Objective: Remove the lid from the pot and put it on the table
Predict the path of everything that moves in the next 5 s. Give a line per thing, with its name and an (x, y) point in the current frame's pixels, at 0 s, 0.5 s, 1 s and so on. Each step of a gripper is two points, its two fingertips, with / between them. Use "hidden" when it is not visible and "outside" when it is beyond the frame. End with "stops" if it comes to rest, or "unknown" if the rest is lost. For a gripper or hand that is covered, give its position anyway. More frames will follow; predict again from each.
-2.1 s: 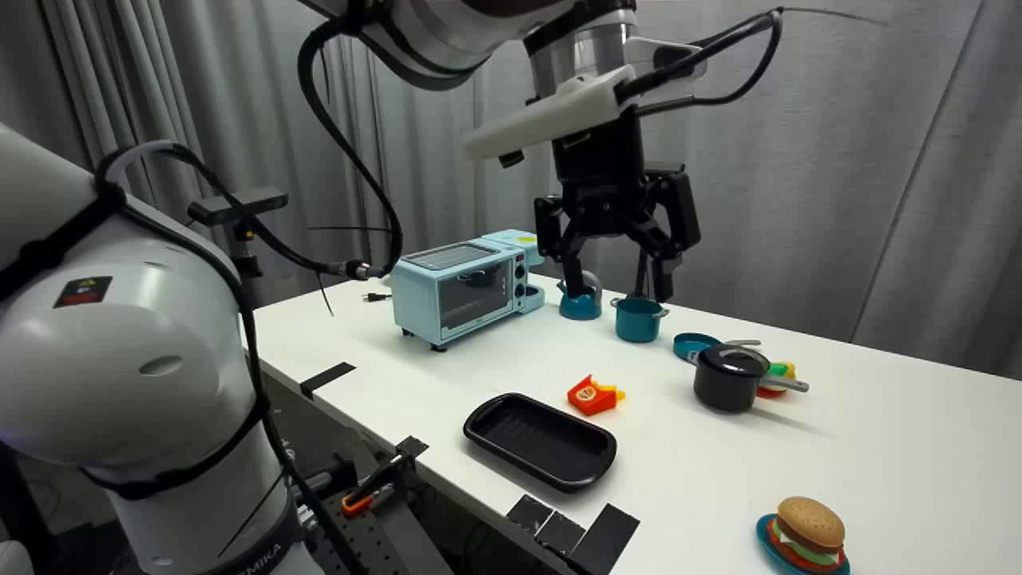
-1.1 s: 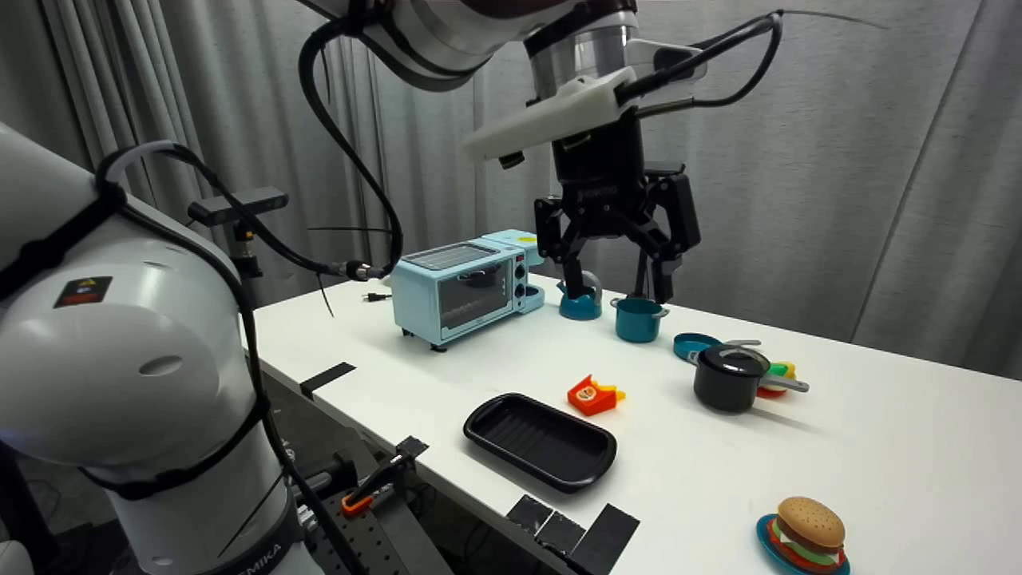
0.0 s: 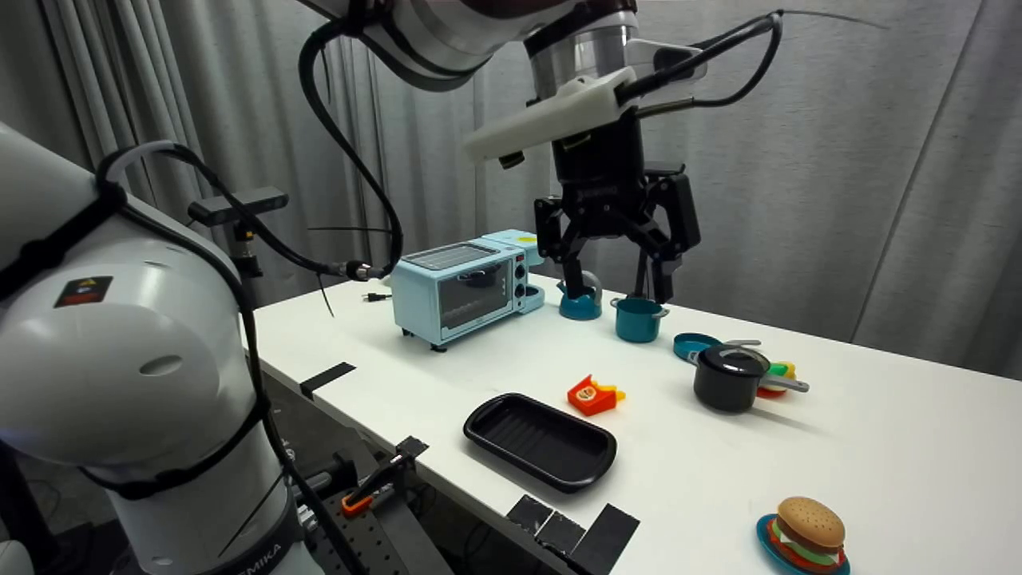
gripper: (664, 299)/(583, 297) (665, 314)/(585, 309) (708, 341)/(631, 329) (768, 341)/(694, 321) (779, 343)/(706, 322) (774, 346)/(704, 325) (776, 338)/(715, 316) (784, 338)/(732, 314) (777, 329)/(731, 305) (777, 328)/(732, 304) (760, 328)/(717, 305)

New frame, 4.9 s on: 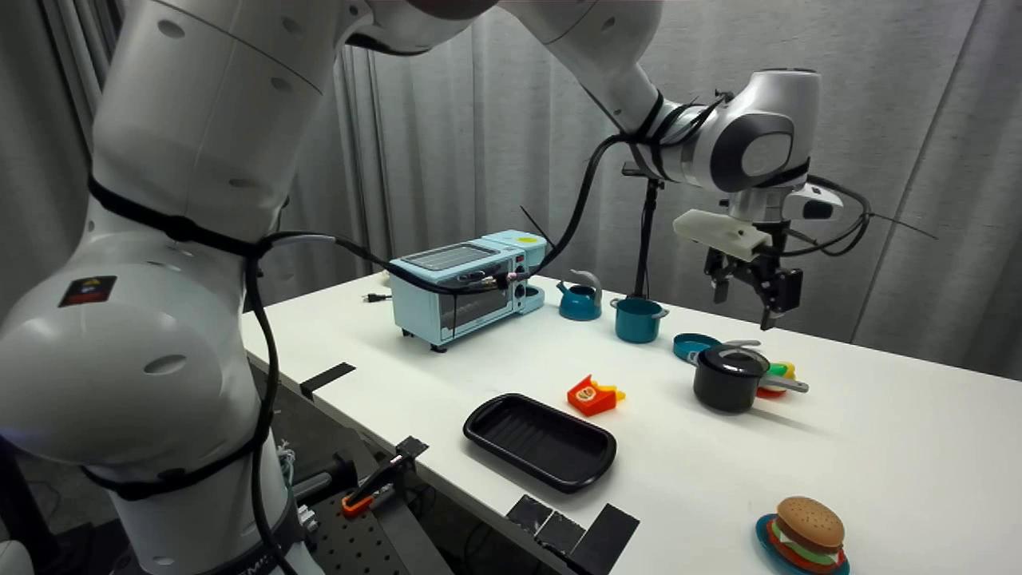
round glass pot lid: (733, 361) (733, 361) (733, 361) (734, 360) (736, 360) (737, 358) (738, 354) (739, 350) (748, 338) (757, 346) (760, 383)
gripper: (765, 328)/(721, 305) (742, 328)/(704, 304) (734, 339)/(700, 316) (737, 355)/(705, 330) (733, 361)/(704, 335) (739, 361)/(713, 338) (736, 355)/(726, 346) (734, 351)/(728, 346) (743, 331)/(736, 325) (770, 337)/(762, 332) (763, 381)/(754, 374)

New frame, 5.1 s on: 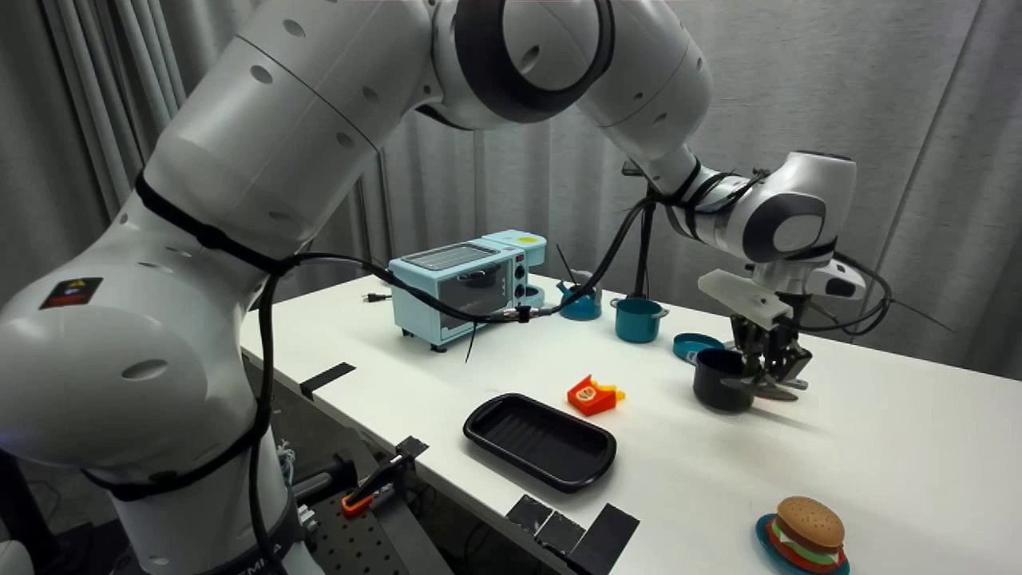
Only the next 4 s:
round glass pot lid: (760, 388) (718, 426) (703, 438) stops
gripper: (758, 388)/(750, 381) (718, 426)/(710, 419) (700, 440)/(686, 428) (713, 441)/(678, 412) (730, 404)/(691, 376) (743, 370)/(702, 344) (749, 359)/(707, 333) stops

